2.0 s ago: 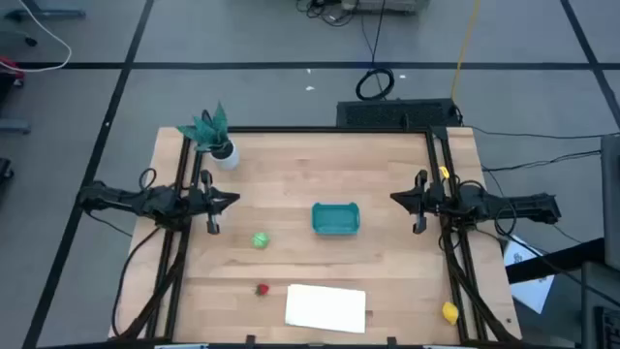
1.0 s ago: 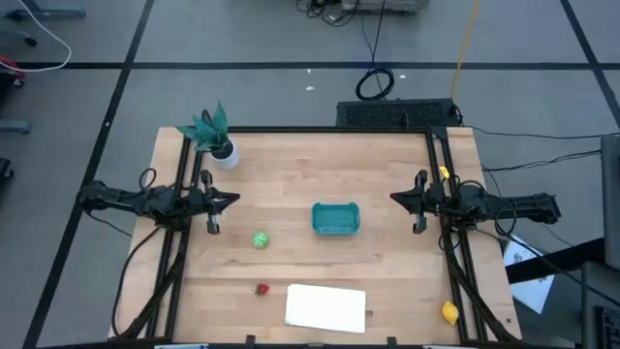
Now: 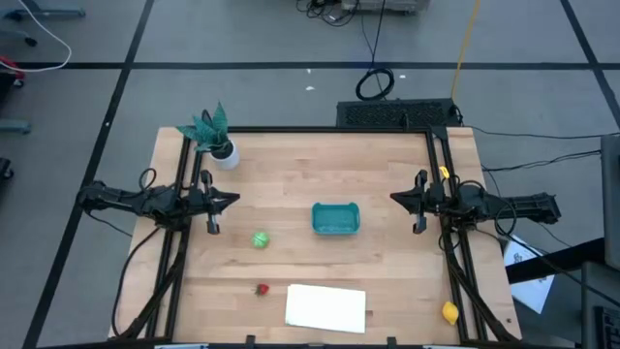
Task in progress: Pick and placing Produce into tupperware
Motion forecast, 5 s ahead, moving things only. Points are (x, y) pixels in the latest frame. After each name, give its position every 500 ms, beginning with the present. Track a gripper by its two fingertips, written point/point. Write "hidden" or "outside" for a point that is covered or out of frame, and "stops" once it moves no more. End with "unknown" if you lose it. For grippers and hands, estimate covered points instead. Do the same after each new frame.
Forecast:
robot's left gripper: (240, 196)/(240, 197) (240, 196)/(240, 197) (240, 195)/(240, 197) (238, 192)/(238, 194) (231, 185)/(231, 187) (240, 181)/(240, 183) (251, 177)/(251, 179) (264, 173)/(264, 175) (269, 182)/(269, 184) (275, 186)/(274, 187) (273, 197)/(273, 197)

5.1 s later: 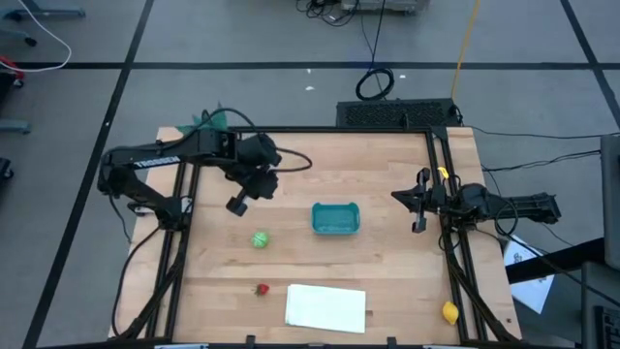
robot's left gripper: (272, 197)/(272, 197) (269, 206)/(269, 206) (269, 206)/(269, 207) (259, 214)/(259, 214) (261, 216)/(261, 216) (271, 217)/(265, 224) (274, 216)/(261, 232) (268, 220)/(254, 235) (269, 229)/(255, 243) (271, 228)/(255, 246) (270, 230)/(254, 249)

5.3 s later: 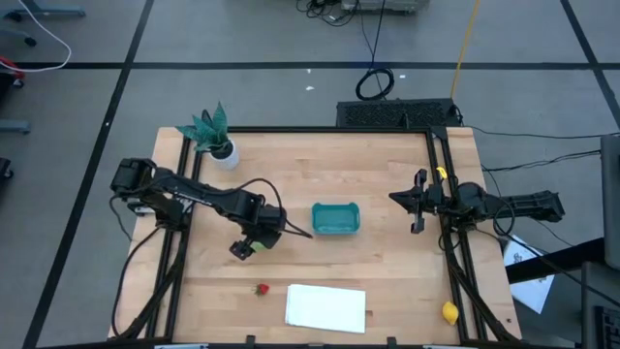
small green cabbage: (259, 242) (258, 242) (258, 241) (259, 241) (260, 241) (263, 240) (265, 236) (267, 223) (266, 201) (270, 190) (279, 187)
robot's left gripper: (271, 233)/(256, 251) (270, 231)/(255, 249) (271, 231)/(256, 249) (270, 232)/(257, 249) (268, 237)/(259, 248) (272, 235)/(263, 247) (274, 228)/(264, 240) (275, 215)/(266, 228) (272, 194)/(265, 207) (272, 183)/(267, 197) (284, 180)/(280, 194)

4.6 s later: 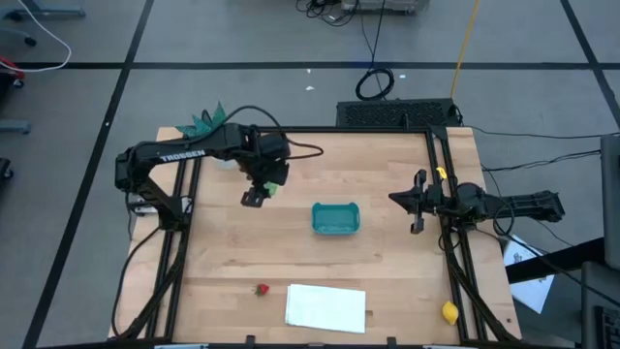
small green cabbage: (270, 188) (281, 187) (301, 182) (314, 182) (326, 181) (330, 192) (328, 204) (331, 208) (333, 210) stops
robot's left gripper: (275, 182)/(270, 196) (285, 182)/(282, 196) (307, 177)/(303, 192) (320, 179)/(316, 192) (333, 177)/(328, 191) (337, 188)/(331, 201) (332, 206)/(324, 217) (338, 208)/(328, 218) (342, 208)/(330, 217) (340, 211)/(329, 221) (335, 213)/(325, 222)

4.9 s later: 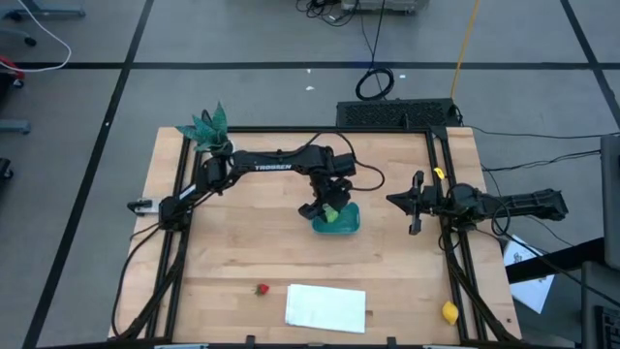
robot's left gripper: (337, 213)/(326, 221) (334, 212)/(323, 220) (335, 214)/(324, 223) (335, 215)/(324, 224) (333, 216)/(323, 224) (334, 214)/(323, 223) (335, 212)/(323, 224) (335, 211)/(323, 223) (339, 208)/(325, 221) (342, 203)/(332, 214) (331, 208)/(331, 208)

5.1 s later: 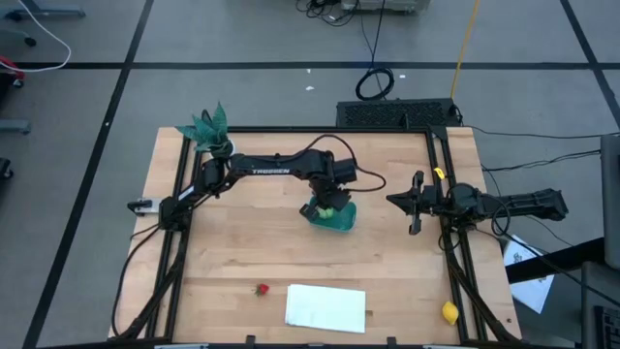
robot's left gripper: (330, 207)/(330, 208) (329, 192)/(328, 193) (314, 173)/(313, 175) (293, 166)/(293, 166) (281, 179)/(281, 180) (277, 171)/(277, 171) (257, 159)/(257, 159) (265, 169)/(265, 170) (262, 178)/(262, 178) (255, 193)/(254, 193) (252, 190)/(252, 190)

